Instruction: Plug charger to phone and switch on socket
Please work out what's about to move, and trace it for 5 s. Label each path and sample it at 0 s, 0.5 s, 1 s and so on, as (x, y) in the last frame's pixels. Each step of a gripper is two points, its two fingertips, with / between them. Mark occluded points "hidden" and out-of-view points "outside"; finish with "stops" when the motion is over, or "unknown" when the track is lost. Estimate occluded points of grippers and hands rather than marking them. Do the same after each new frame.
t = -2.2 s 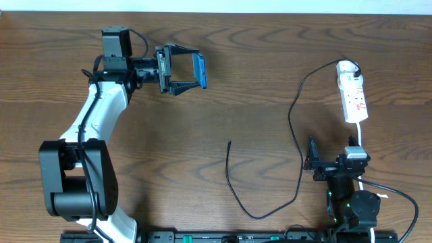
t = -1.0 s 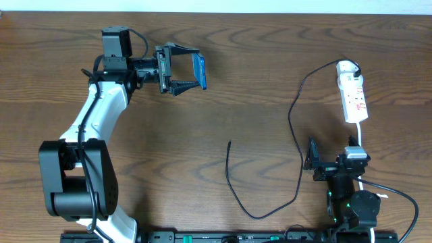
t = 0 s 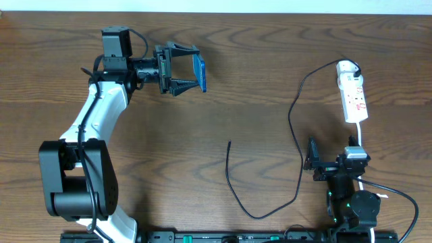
blue-screen smartphone: (199, 69) (198, 68) (195, 64) (192, 62) (191, 62) (190, 62) (189, 62) (189, 62) (187, 61) (184, 59) (188, 59)
robot's left gripper: (199, 79)/(198, 52) (197, 75)/(197, 52) (193, 72)/(195, 50) (190, 70)/(193, 48) (187, 69)/(191, 48) (185, 69)/(190, 49) (185, 70)/(190, 49) (185, 70)/(190, 49) (182, 69)/(187, 48) (178, 67)/(184, 47) (185, 68)/(191, 47)
robot's right gripper: (311, 138)/(348, 137) (311, 138)/(348, 137) (311, 138)/(348, 137) (311, 138)/(348, 137) (311, 138)/(348, 137) (311, 138)/(348, 137) (307, 138)/(342, 135) (300, 139)/(335, 128) (285, 116)/(313, 101) (264, 98)/(286, 88) (246, 95)/(267, 80)

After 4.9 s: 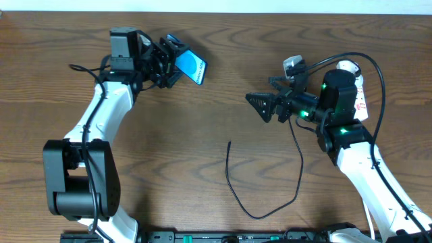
blue-screen smartphone: (187, 59) (192, 58) (194, 57) (210, 62) (225, 66) (233, 69) (240, 72) (243, 73) (248, 75) (250, 76) (252, 76)
robot's left gripper: (182, 68)/(188, 47) (187, 66)/(193, 46) (190, 66)/(196, 45) (206, 71)/(214, 51) (219, 75)/(227, 54) (226, 78)/(235, 57) (234, 83)/(243, 61) (235, 83)/(243, 61) (240, 85)/(249, 64) stops
robot's right gripper: (247, 96)/(267, 81) (248, 92)/(270, 77) (239, 90)/(261, 80) (232, 91)/(256, 82) (233, 90)/(257, 81) (235, 88)/(260, 80) (236, 87)/(261, 80) (237, 88)/(261, 82) (238, 86)/(259, 82) (242, 86)/(255, 84) (246, 85)/(253, 84)

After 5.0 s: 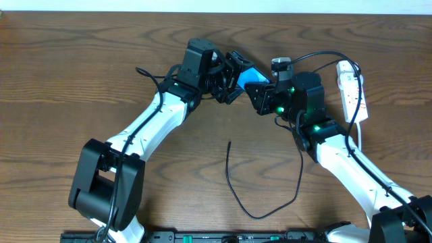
blue-screen smartphone: (252, 76) (252, 77) (252, 77) (252, 78) (258, 77) (266, 75) (271, 74) (263, 70) (254, 70) (244, 70) (235, 71)
robot's left gripper: (243, 85)/(252, 64) (243, 85)/(252, 64) (243, 85)/(252, 64) (242, 87)/(253, 62) (241, 91)/(253, 65) (234, 88)/(243, 60) (232, 86)/(242, 59) (225, 80)/(233, 52) (224, 75)/(232, 47) (221, 73)/(229, 45) (220, 70)/(227, 47)
robot's right gripper: (246, 85)/(253, 84) (249, 85)/(252, 84) (251, 84)/(251, 84) (251, 85)/(251, 85) (256, 86)/(256, 86) (273, 79)/(273, 79) (273, 79)/(273, 79) (267, 76)/(267, 76) (249, 76)/(249, 76) (237, 76)/(237, 76) (235, 75)/(235, 75)

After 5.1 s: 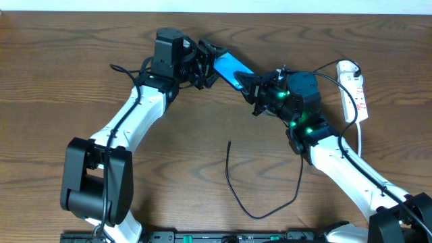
blue-screen smartphone: (233, 71) (230, 74) (230, 74) (230, 74) (229, 73) (222, 70) (194, 67) (167, 80) (162, 91) (152, 93) (144, 93)
robot's left gripper: (221, 67)/(226, 49) (222, 64)/(225, 52) (222, 62)/(224, 53) (223, 58)/(224, 57) (223, 58)/(223, 57) (215, 55)/(216, 54) (181, 47)/(181, 46) (166, 61)/(166, 60) (167, 71)/(167, 70) (151, 70)/(152, 70) (145, 71)/(146, 70)
robot's right gripper: (235, 75)/(235, 75) (232, 77)/(232, 77) (231, 78)/(231, 78) (232, 77)/(232, 77) (232, 76)/(231, 80) (232, 64)/(229, 93) (235, 64)/(239, 89) (240, 64)/(252, 80) (236, 63)/(256, 75) (234, 62)/(260, 75) (223, 101)/(252, 110)

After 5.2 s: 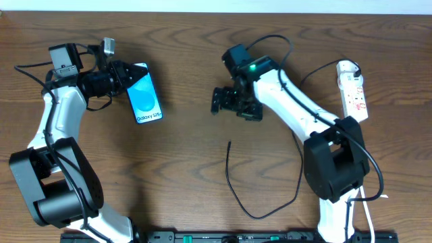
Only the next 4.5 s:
blue-screen smartphone: (144, 93) (144, 93) (144, 93) (144, 93) (144, 93) (144, 93) (144, 93) (144, 93) (143, 87) (143, 79)
black charger cable: (289, 147) (289, 147) (289, 147) (289, 147) (289, 147) (289, 147) (288, 147) (288, 147) (284, 142) (278, 135)
robot's left gripper: (145, 71)/(146, 70) (145, 71)/(146, 71) (145, 71)/(146, 71) (145, 71)/(146, 71) (145, 71)/(146, 71) (145, 71)/(146, 71) (145, 71)/(146, 71) (145, 71)/(146, 71) (145, 71)/(145, 71) (142, 52)/(143, 52)
robot's right gripper: (215, 111)/(245, 118) (211, 119)/(241, 125) (216, 137)/(246, 143) (213, 141)/(243, 146) (216, 147)/(243, 152) (221, 149)/(235, 152) (228, 151)/(228, 151) (226, 152)/(226, 152) (212, 132)/(212, 132) (199, 115)/(199, 115)

